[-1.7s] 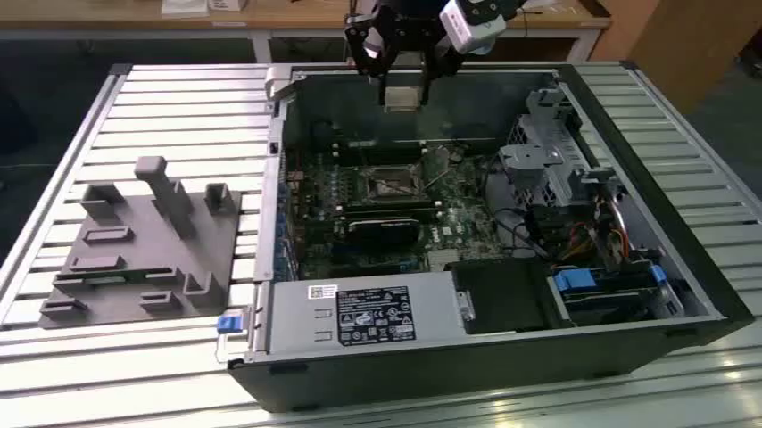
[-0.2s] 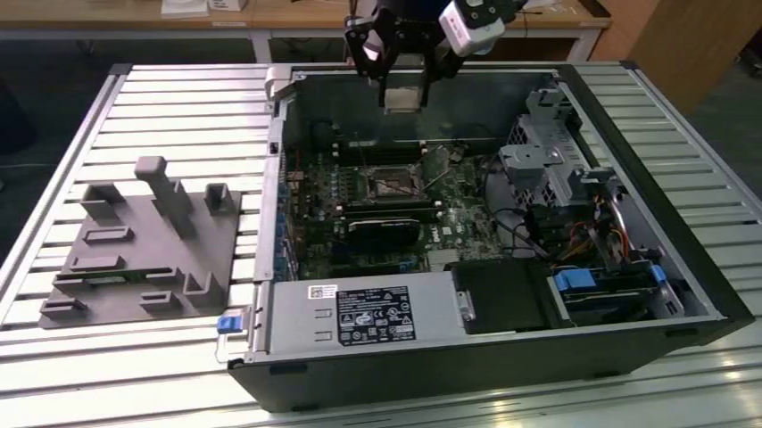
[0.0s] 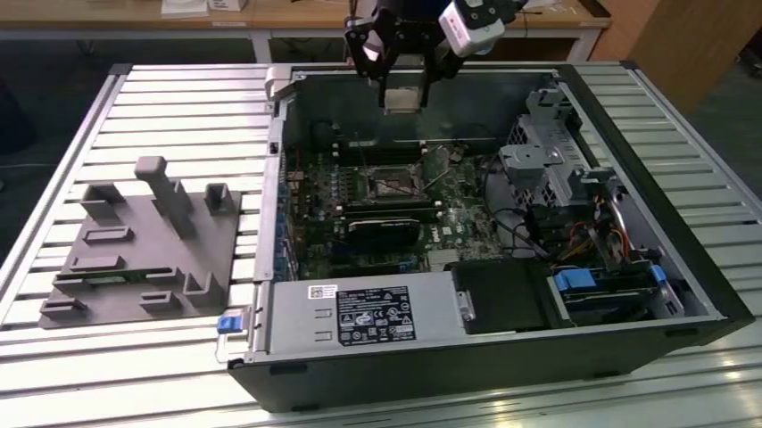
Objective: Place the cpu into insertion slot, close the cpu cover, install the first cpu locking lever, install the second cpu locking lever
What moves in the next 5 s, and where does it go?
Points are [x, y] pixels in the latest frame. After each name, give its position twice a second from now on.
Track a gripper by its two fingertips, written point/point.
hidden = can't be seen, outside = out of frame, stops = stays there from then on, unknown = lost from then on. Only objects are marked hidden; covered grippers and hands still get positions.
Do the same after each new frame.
silver CPU chip: [401, 101] [401, 103] [401, 105] [401, 106] [401, 108] [400, 110] [400, 113] [400, 117] [400, 120] [399, 125] [399, 129]
gripper: [419, 115]/[385, 116] [418, 117]/[385, 117] [418, 118]/[384, 119] [418, 120]/[384, 120] [418, 121]/[384, 122] [418, 123]/[384, 124] [417, 126]/[384, 127] [417, 129]/[384, 130] [416, 133]/[384, 134] [416, 137]/[383, 138] [415, 141]/[383, 142]

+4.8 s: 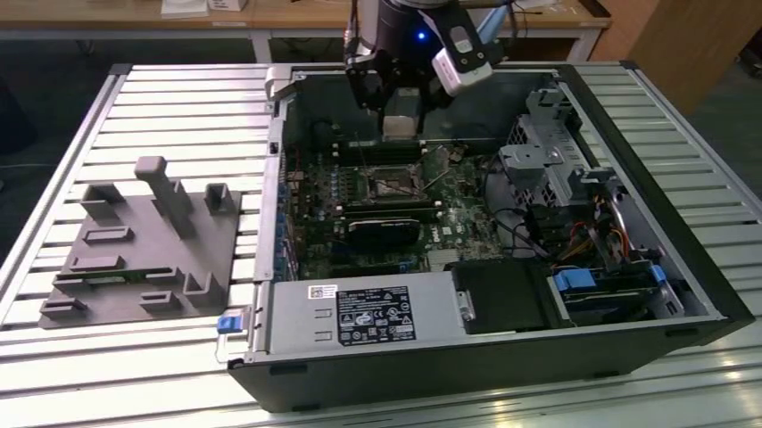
silver CPU chip: [399, 127] [398, 132] [398, 137] [398, 143] [399, 146] [399, 149] [400, 151] stops
gripper: [415, 140]/[383, 140] [415, 143]/[383, 144] [414, 148]/[383, 149] [414, 153]/[383, 154] [414, 157]/[384, 158] [414, 159]/[384, 159] [416, 161]/[385, 162] [416, 164]/[386, 166] stops

